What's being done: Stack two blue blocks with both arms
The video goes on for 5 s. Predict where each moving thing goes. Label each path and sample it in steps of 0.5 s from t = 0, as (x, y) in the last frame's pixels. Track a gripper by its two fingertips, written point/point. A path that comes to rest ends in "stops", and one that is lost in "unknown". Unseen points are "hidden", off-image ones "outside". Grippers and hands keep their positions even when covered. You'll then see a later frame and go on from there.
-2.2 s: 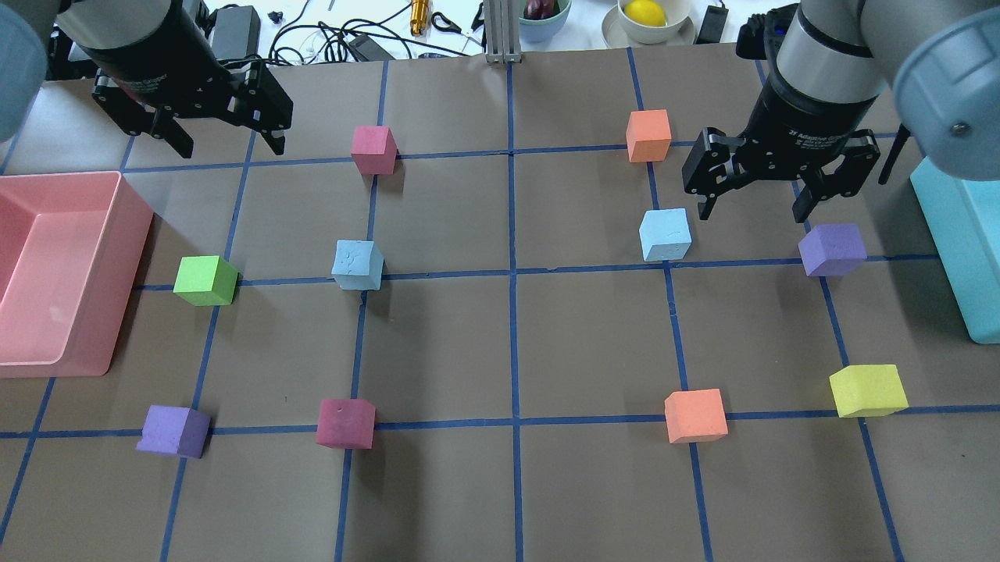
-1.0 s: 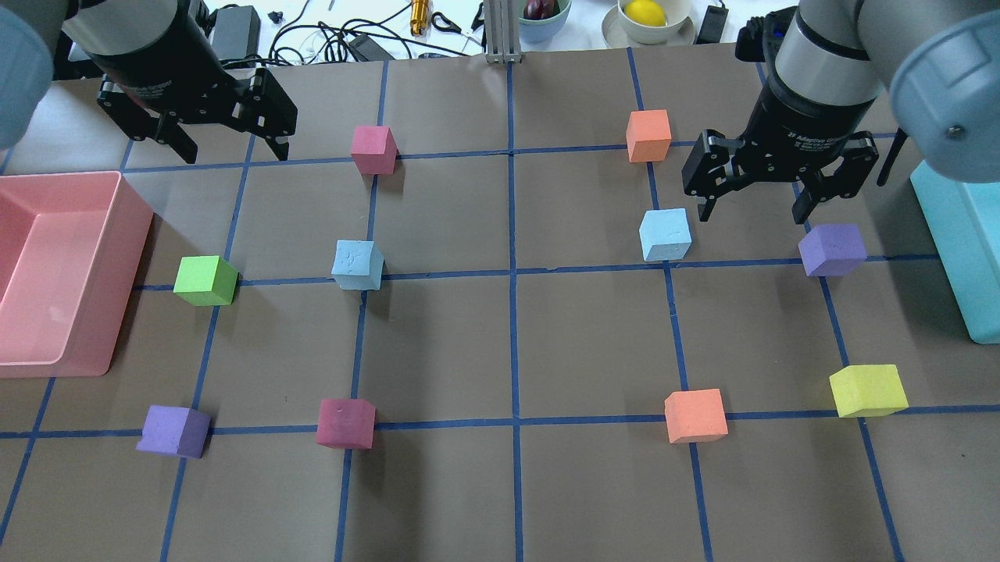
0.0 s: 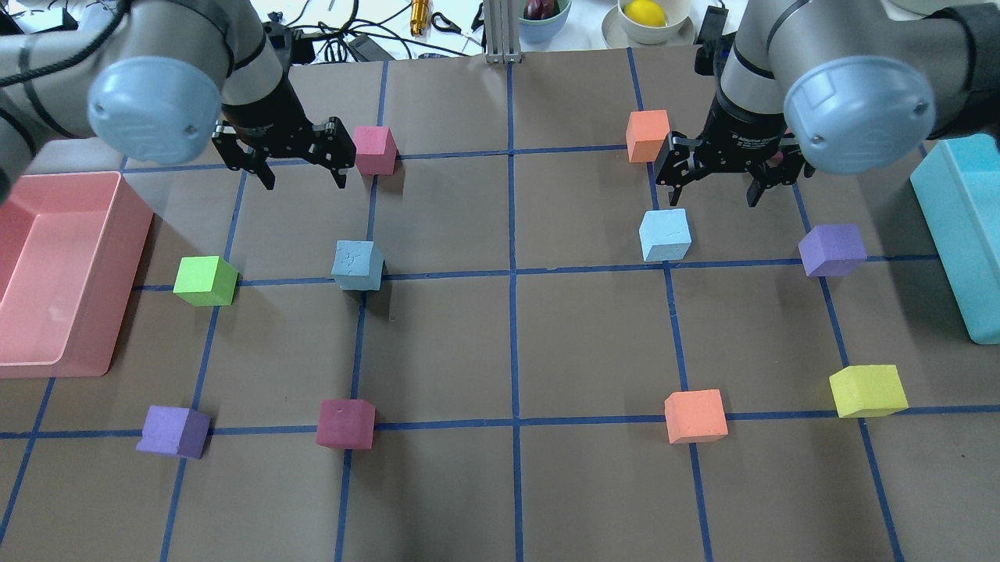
light blue block: (358, 265) (358, 265) (358, 265) (357, 265) (355, 265) (354, 258) (347, 243) (335, 218) (345, 216) (354, 214) (380, 225)
light blue block: (666, 234) (666, 234) (666, 234) (665, 234) (641, 237) (572, 263) (531, 306) (525, 315) (521, 317) stops
robot's left gripper: (287, 194)/(349, 193) (313, 223)/(368, 223) (323, 250)/(376, 251) (327, 265)/(380, 266) (338, 266)/(374, 268) (340, 259)/(370, 261) (334, 244)/(365, 245) (321, 211)/(355, 212) (330, 201)/(364, 202) (333, 203)/(368, 204) (351, 221)/(388, 222)
robot's right gripper: (671, 198)/(740, 199) (654, 207)/(713, 208) (645, 222)/(701, 224) (645, 230)/(695, 231) (633, 229)/(667, 231) (542, 258)/(577, 261) (512, 302)/(546, 305) (506, 313)/(540, 315) (499, 316)/(532, 318) (491, 304)/(548, 308) (536, 248)/(598, 257)

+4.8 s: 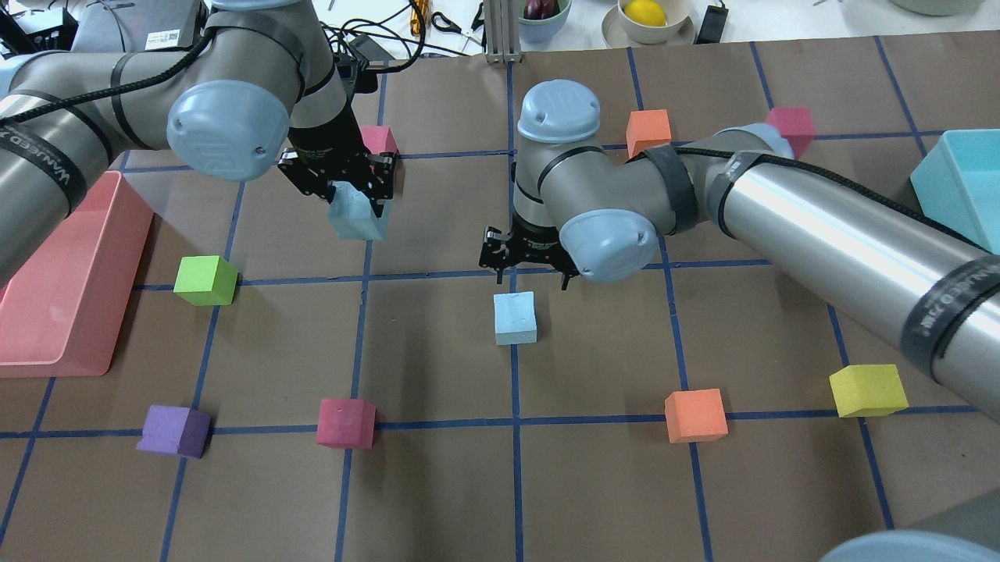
light blue block: (359, 212) (404, 239) (461, 271) (492, 288) (505, 297) (517, 305) stops
robot's left gripper: (342, 211)/(377, 212) (372, 235)/(409, 236) (446, 269)/(484, 267) (480, 286)/(516, 283) (492, 294)/(527, 292) (499, 302)/(534, 298) (498, 308)/(532, 303) (494, 311)/(537, 305) (488, 295)/(544, 287) (431, 250)/(497, 237) (278, 193)/(353, 193)
robot's right gripper: (504, 280)/(562, 286) (591, 219)/(658, 226) (647, 212)/(723, 213) (673, 212)/(754, 212) (698, 209)/(781, 207) (697, 210)/(780, 209) (697, 210)/(780, 209) (697, 210)/(780, 209) (695, 207)/(778, 207) (682, 205)/(764, 206) (680, 207)/(761, 208)

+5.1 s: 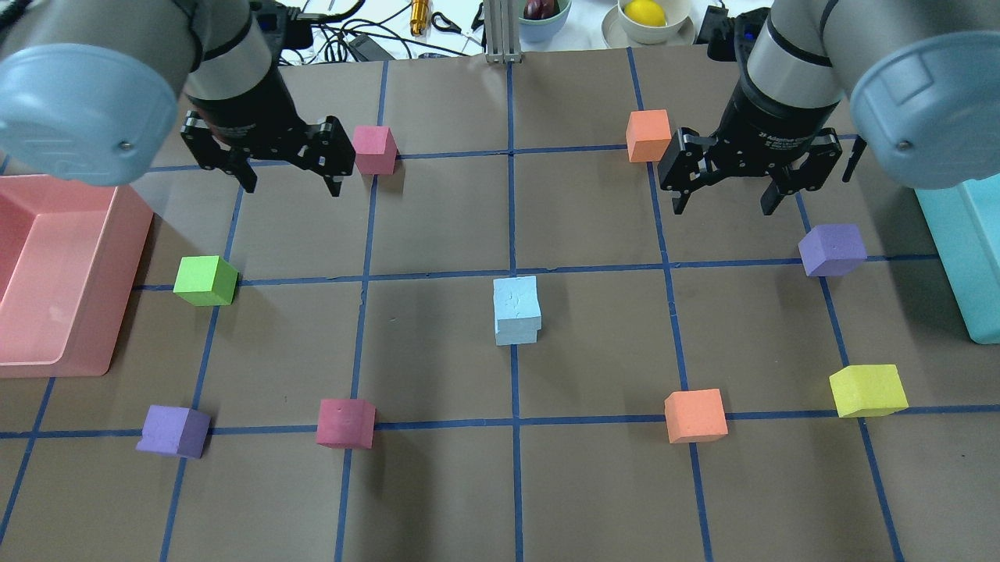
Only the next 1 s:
robot's left gripper: (264, 189)/(340, 191) (199, 165)/(282, 169) (209, 166)/(291, 167)

